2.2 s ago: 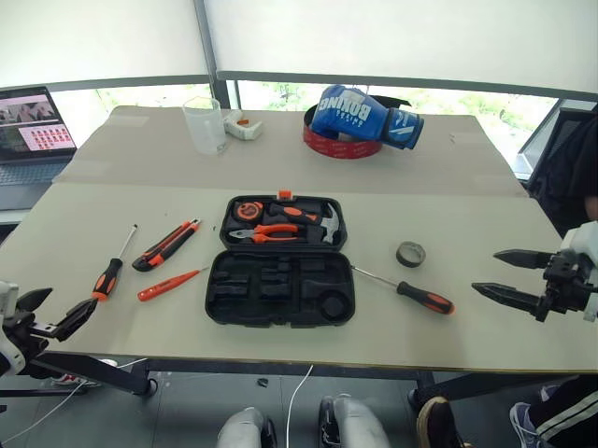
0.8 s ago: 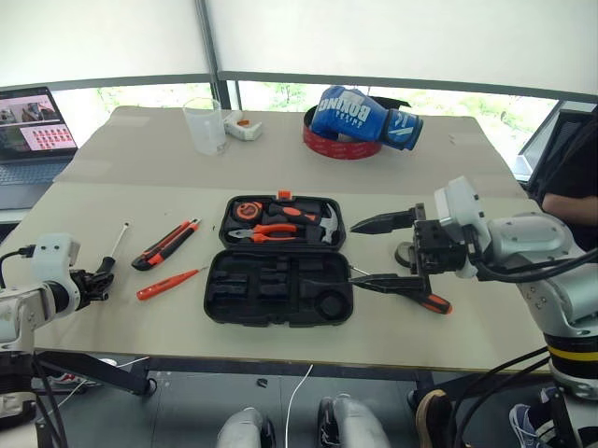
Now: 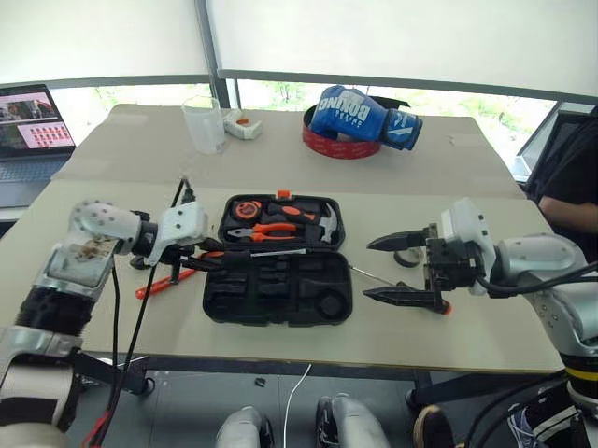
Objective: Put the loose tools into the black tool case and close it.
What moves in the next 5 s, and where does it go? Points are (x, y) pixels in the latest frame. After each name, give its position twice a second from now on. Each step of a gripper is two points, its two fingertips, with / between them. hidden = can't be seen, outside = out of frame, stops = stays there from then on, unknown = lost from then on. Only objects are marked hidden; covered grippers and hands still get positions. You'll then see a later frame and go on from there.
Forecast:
black and orange screwdriver: (253, 254) (270, 255) (272, 261) stops
black and orange screwdriver: (406, 289) (406, 289) (406, 289) (406, 289) (406, 289) (406, 289) (407, 289) (393, 262) (356, 252) (311, 264) (292, 271)
left gripper: (227, 247)/(227, 266) (244, 251)/(244, 263) (252, 247)/(251, 267) (263, 244)/(261, 265) (268, 255)/(266, 262) (266, 245)/(263, 269) (270, 247)/(265, 292) (244, 267)/(241, 313) (219, 269)/(221, 313) (208, 259)/(215, 301) (207, 256)/(215, 297)
right gripper: (366, 246)/(362, 292) (370, 245)/(362, 289) (371, 245)/(362, 289) (372, 246)/(362, 291) (384, 250)/(372, 292) (420, 272)/(402, 307) (431, 292)/(417, 311) (405, 264)/(402, 278) (368, 249)/(368, 264) (330, 257)/(329, 272) (309, 253)/(305, 278)

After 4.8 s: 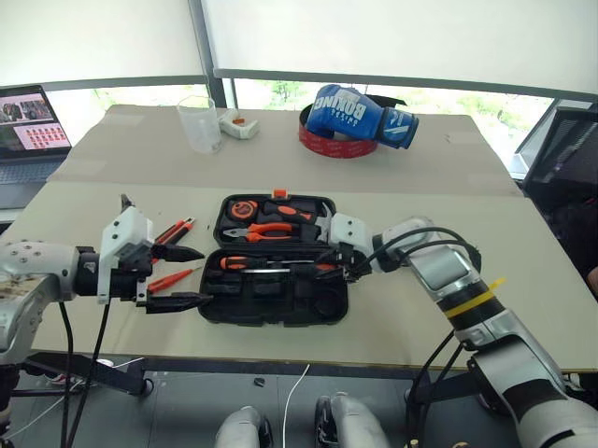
orange voltage tester pen: (171, 284) (171, 284) (171, 284) (171, 284) (171, 284) (170, 284) (167, 284) (156, 280) (242, 273) (249, 277) (252, 279)
left gripper: (206, 257)/(214, 298) (208, 256)/(216, 297) (209, 255)/(218, 296) (183, 270)/(197, 309) (115, 307)/(140, 340) (102, 306)/(126, 334) (137, 291)/(150, 309) (156, 273)/(161, 285) (238, 264)/(235, 279) (247, 270)/(243, 282) (253, 268)/(245, 289)
right gripper: (315, 261)/(314, 277) (302, 253)/(298, 277) (292, 264)/(291, 274) (298, 263)/(298, 278) (326, 252)/(326, 291) (341, 250)/(340, 298) (348, 254)/(345, 304) (359, 259)/(352, 307) (365, 264)/(358, 313) (366, 263)/(356, 310) (367, 260)/(355, 308)

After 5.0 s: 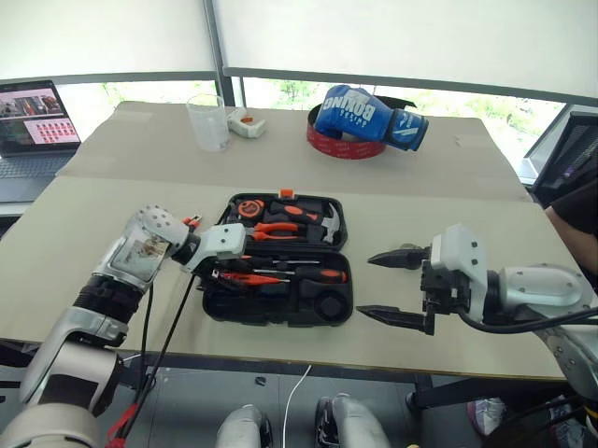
orange and black utility knife: (166, 245) (166, 245) (166, 245) (166, 245) (166, 245) (165, 244) (163, 244) (183, 233) (252, 284) (261, 305) (261, 305)
left gripper: (253, 268)/(245, 289) (245, 247)/(242, 267) (250, 272)/(249, 277) (222, 261)/(224, 273) (134, 265)/(154, 285) (98, 283)/(128, 299) (155, 246)/(172, 258) (169, 232)/(180, 251) (234, 276)/(231, 301) (248, 289)/(240, 323) (247, 281)/(236, 314)
right gripper: (367, 260)/(355, 308) (365, 262)/(354, 308) (363, 259)/(351, 305) (359, 253)/(348, 297) (342, 244)/(336, 289) (328, 246)/(324, 292) (332, 251)/(324, 299) (348, 260)/(341, 308) (352, 267)/(345, 315) (354, 271)/(344, 318) (357, 270)/(345, 317)

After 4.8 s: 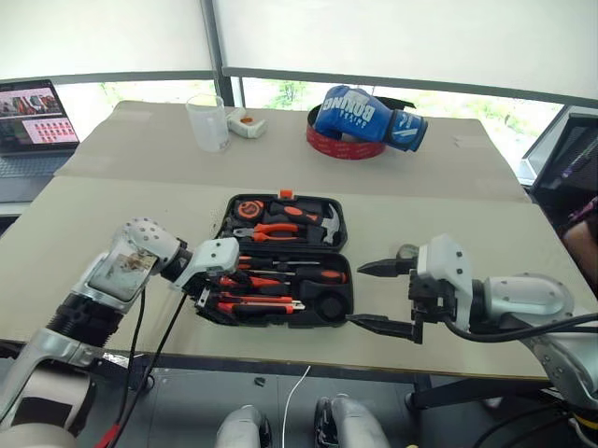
black electrical tape roll: (410, 254) (410, 254) (410, 254) (410, 254) (410, 254) (410, 254) (411, 254) (389, 255) (347, 280) (329, 301) (328, 304)
left gripper: (252, 283)/(237, 325) (239, 277)/(233, 298) (243, 289)/(240, 299) (248, 294)/(245, 300) (256, 283)/(253, 293) (267, 249)/(267, 276) (277, 222)/(279, 264) (276, 243)/(274, 285) (272, 262)/(265, 307) (262, 264)/(256, 309) (222, 269)/(220, 290)
right gripper: (357, 270)/(345, 316) (356, 271)/(345, 317) (357, 273)/(345, 319) (357, 273)/(345, 320) (363, 269)/(350, 314) (392, 257)/(375, 292) (411, 249)/(393, 273) (381, 256)/(371, 268) (342, 283)/(334, 293) (326, 288)/(321, 307) (347, 273)/(345, 285)

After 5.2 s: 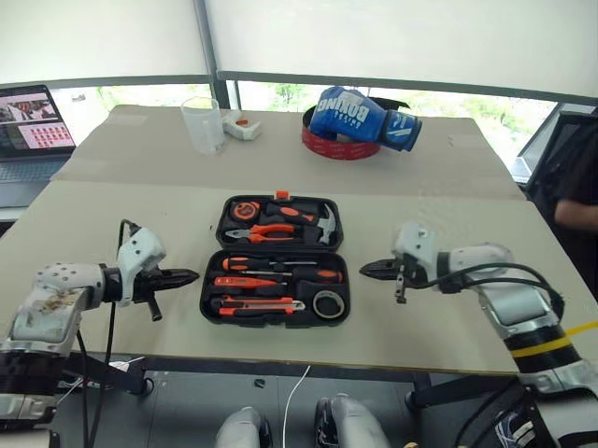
black and orange screwdriver: (274, 261) (283, 272) (289, 283) (288, 283) (284, 283) (289, 276) (295, 269) (296, 265) hidden hidden hidden
black and orange screwdriver: (293, 273) (308, 285) (314, 296) (313, 296) (310, 295) (315, 287) (320, 278) (321, 274) hidden hidden hidden
orange voltage tester pen: (251, 281) (263, 289) (268, 302) (267, 303) (265, 305) (271, 297) (278, 289) (279, 285) hidden hidden hidden
orange and black utility knife: (260, 306) (270, 315) (278, 329) (277, 330) (276, 331) (284, 322) (292, 313) (293, 309) (290, 314) hidden hidden
black electrical tape roll: (328, 304) (341, 320) (352, 331) (352, 332) (351, 330) (356, 318) (362, 307) (361, 303) (359, 308) hidden hidden
black tool case: (280, 261) (292, 271) (298, 282) (297, 282) (295, 280) (301, 268) (307, 256) (308, 255) (307, 282) (315, 293) (308, 287)
left gripper: (199, 273)/(198, 278) (219, 278)/(217, 285) (217, 284)/(219, 293) (203, 246)/(219, 259) (241, 237)/(247, 242) (240, 231)/(244, 237) (240, 226)/(240, 232) (226, 232)/(228, 240) (168, 276)/(180, 294) (219, 242)/(223, 250) (252, 258)/(251, 263)
right gripper: (361, 269)/(359, 273) (365, 294)/(364, 301) (379, 293)/(376, 304) (389, 254)/(377, 278) (357, 236)/(353, 242) (364, 228)/(361, 234) (371, 219)/(370, 225) (381, 228)/(378, 238) (414, 279)/(400, 308) (381, 323)/(375, 334) (366, 292)/(364, 297)

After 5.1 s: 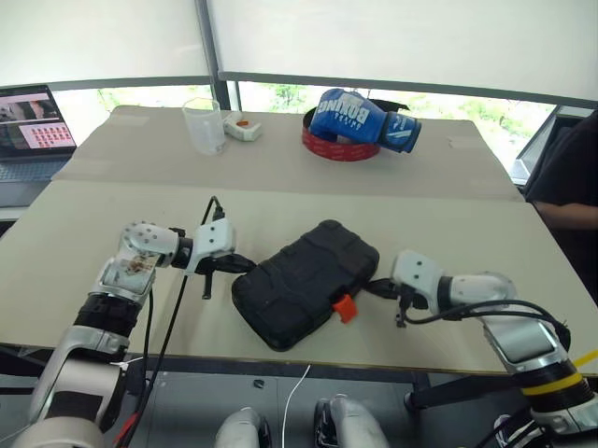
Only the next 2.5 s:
black tool case: (306, 286) (310, 286) (310, 286) (310, 286) (314, 286) (318, 286)
left gripper: (256, 264)/(255, 270) (281, 271)/(279, 277) (294, 273)/(292, 279) (302, 272)/(299, 278) (307, 269)/(304, 275) (309, 268)/(306, 274)
right gripper: (364, 283)/(363, 287) (372, 312)/(371, 316) (349, 315)/(349, 320) (349, 308)/(349, 314) (356, 314)/(355, 319) (359, 319)/(358, 324)

